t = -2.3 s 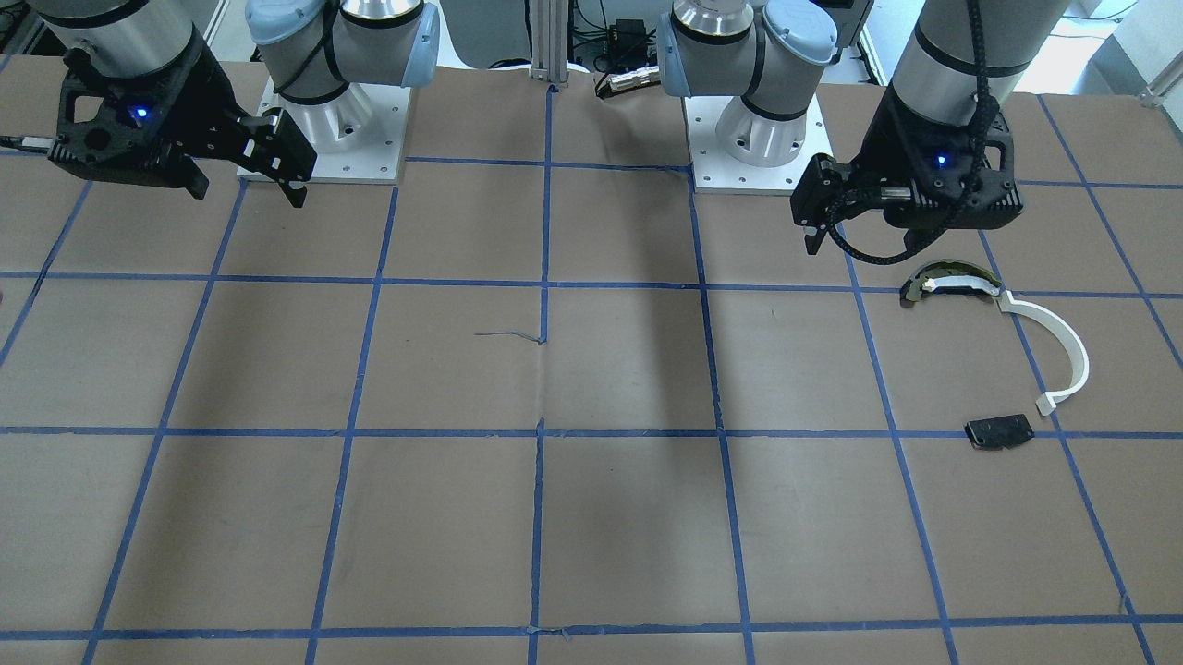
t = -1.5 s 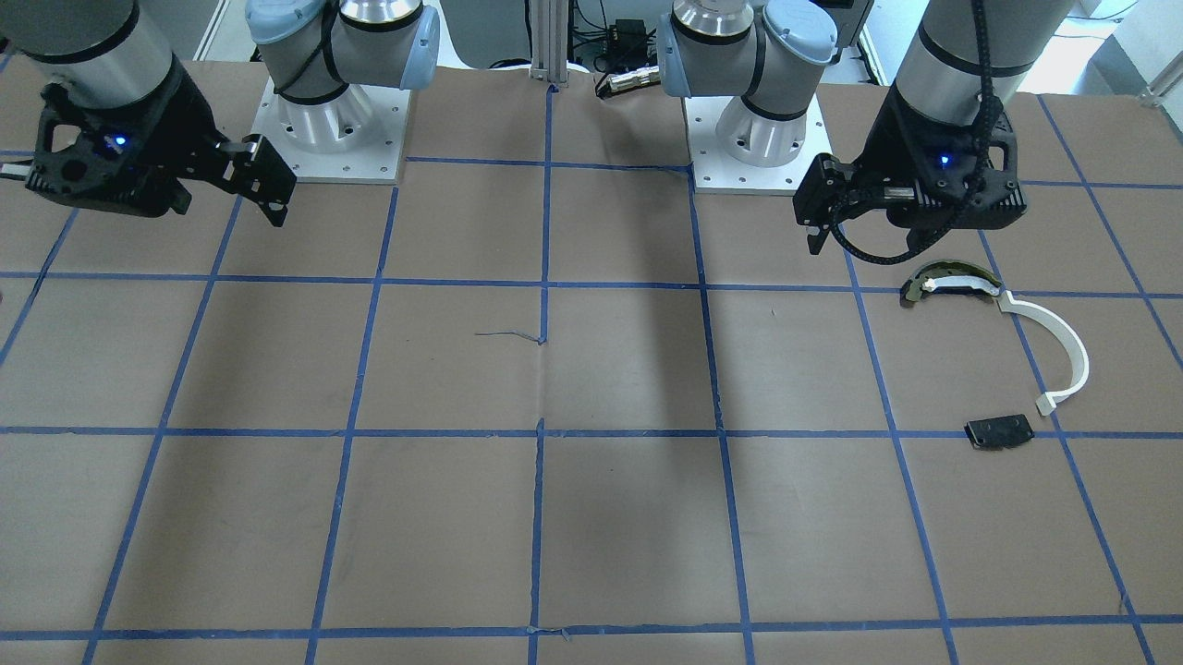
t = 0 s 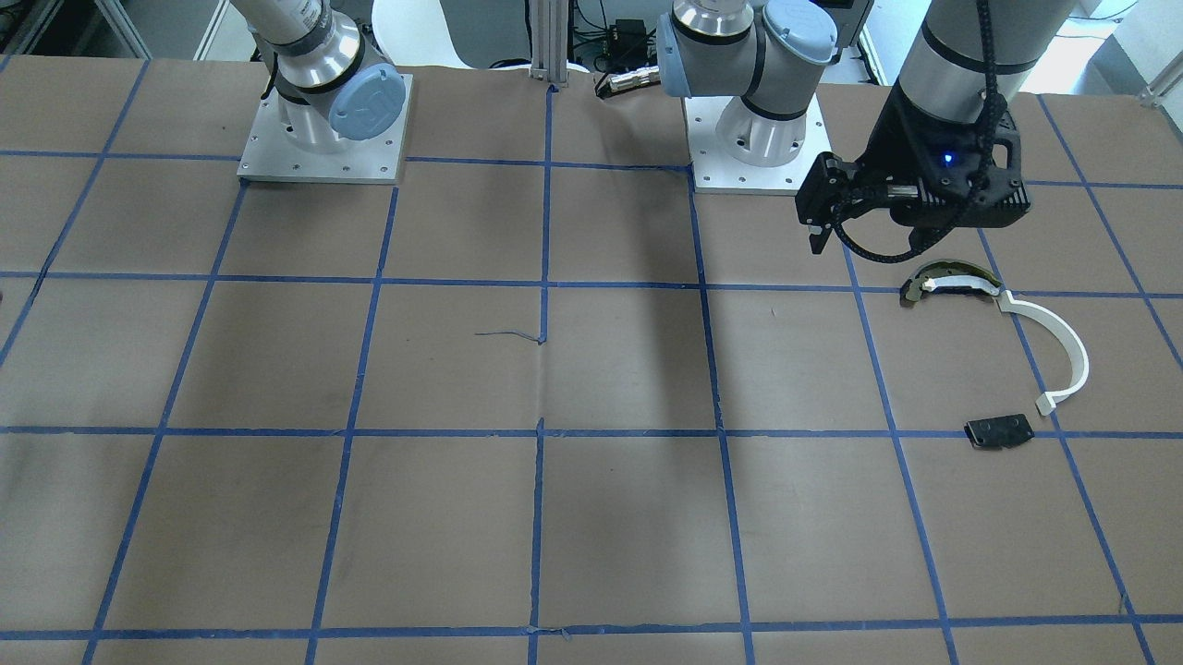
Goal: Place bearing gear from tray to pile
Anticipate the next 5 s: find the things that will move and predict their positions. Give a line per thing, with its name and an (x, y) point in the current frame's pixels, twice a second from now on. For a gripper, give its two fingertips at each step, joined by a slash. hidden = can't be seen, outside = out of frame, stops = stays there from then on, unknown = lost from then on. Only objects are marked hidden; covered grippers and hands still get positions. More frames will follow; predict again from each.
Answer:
robot's right gripper: outside outside outside outside outside outside outside (29, 415)/(7, 420) (282, 411)/(263, 414) (478, 372)/(460, 376) (565, 369)/(549, 372)

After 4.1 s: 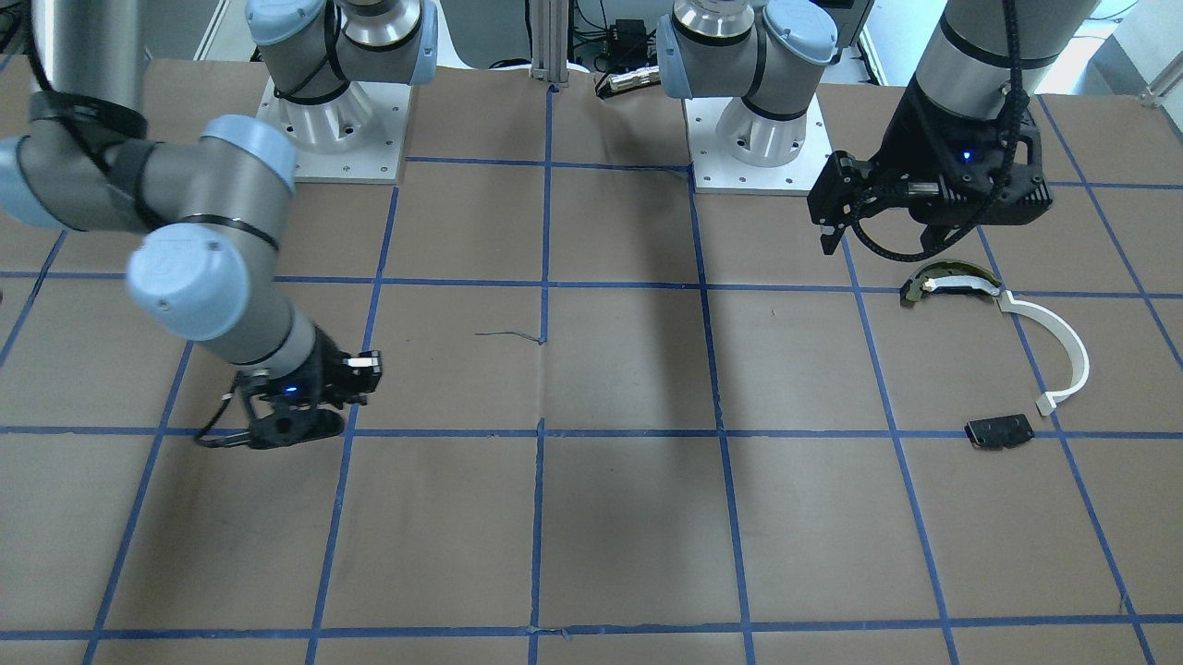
robot's left gripper: (919, 249)/(828, 249) (921, 249)/(830, 249) (922, 248)/(830, 249) (920, 248)/(829, 249) (829, 271)/(746, 271) (666, 326)/(596, 327) (606, 346)/(542, 345) (603, 363)/(540, 363) (603, 375)/(544, 376) (588, 376)/(552, 376) (580, 376)/(564, 376)
robot's right gripper: (352, 399)/(333, 403) (510, 368)/(493, 372) (574, 367)/(557, 371) (570, 368)/(517, 377) (338, 394)/(263, 386) (82, 362)/(3, 357) outside outside outside outside outside

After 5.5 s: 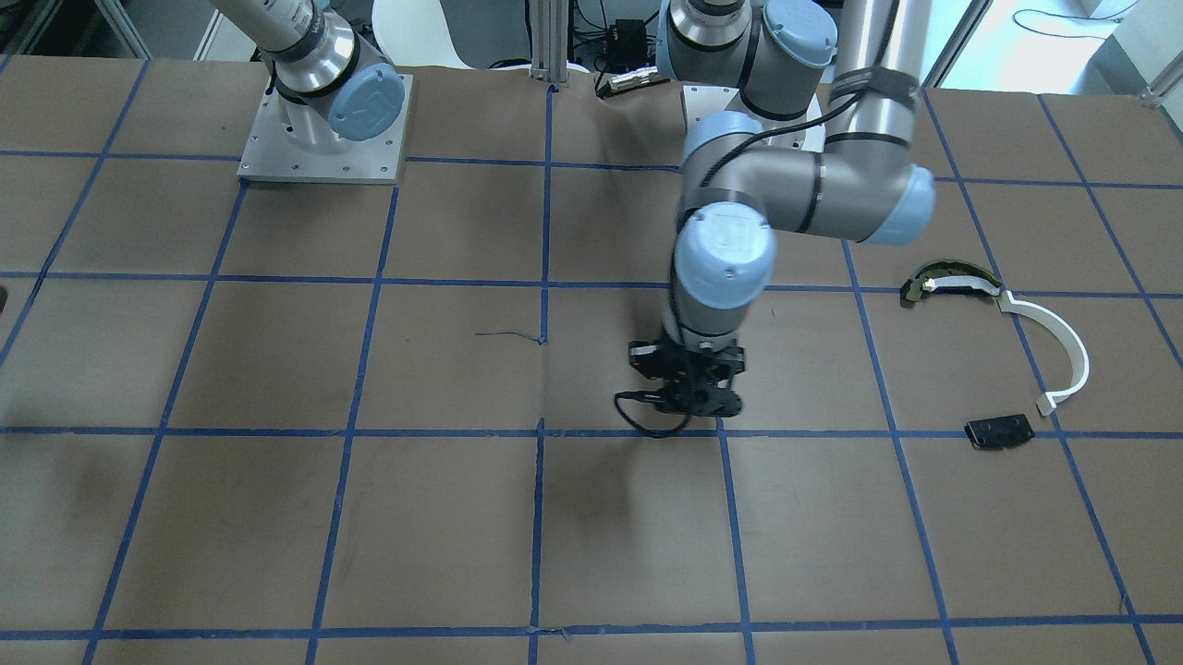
robot's left gripper: (665, 384)/(648, 384) (880, 371)/(862, 368) (967, 354)/(951, 352) (974, 366)/(959, 364) (1033, 368)/(979, 365) (987, 372)/(927, 371) (862, 373)/(801, 379) (696, 367)/(639, 373) (622, 369)/(571, 373) stops
robot's right gripper: outside (68, 397)/(49, 394) (367, 405)/(350, 400) (543, 376)/(526, 371) (581, 370)/(565, 366) (589, 372)/(553, 362) (491, 404)/(427, 380) (311, 348)/(241, 319) (279, 306)/(206, 276) (271, 287)/(196, 257) (268, 275)/(193, 246)

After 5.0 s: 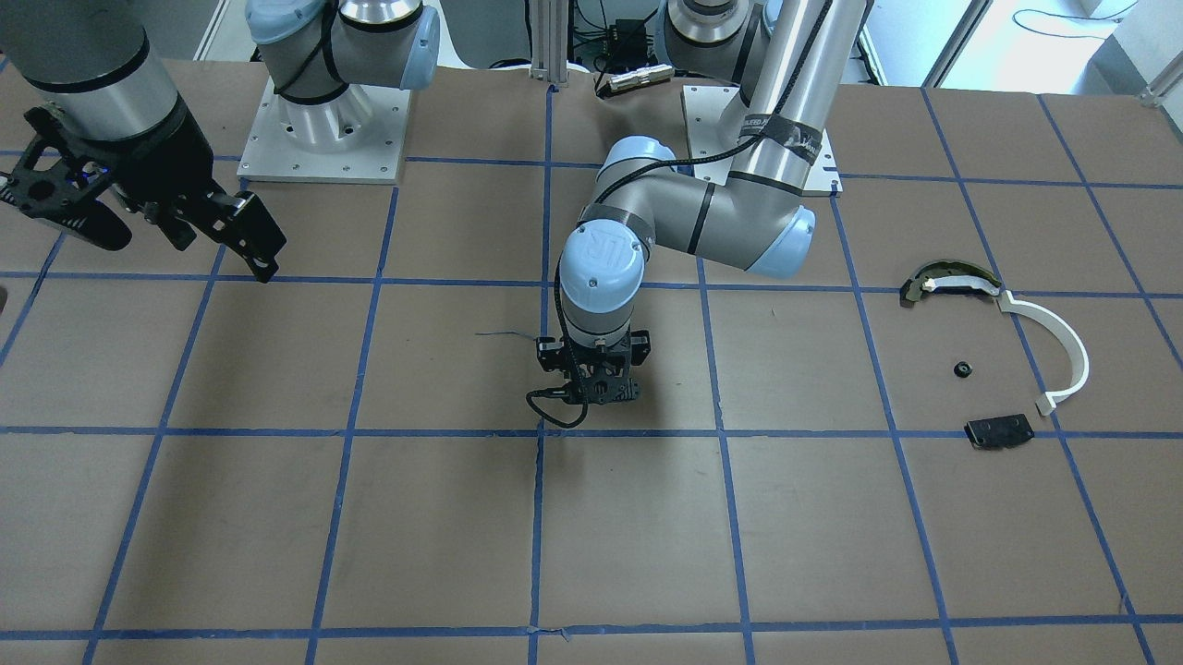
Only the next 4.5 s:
robot's left gripper: (615, 369)/(567, 372) (613, 370)/(569, 373) (601, 373)/(581, 374) (615, 381)/(599, 381) (804, 387)/(787, 384) (944, 367)/(928, 365) (957, 368)/(943, 367) (982, 365)/(928, 360) (915, 316)/(838, 320) (799, 252)/(712, 247)
robot's right gripper: (268, 275)/(193, 246) (271, 276)/(196, 247) (274, 270)/(198, 242) (317, 262)/(237, 239) (329, 256)/(248, 235) stops

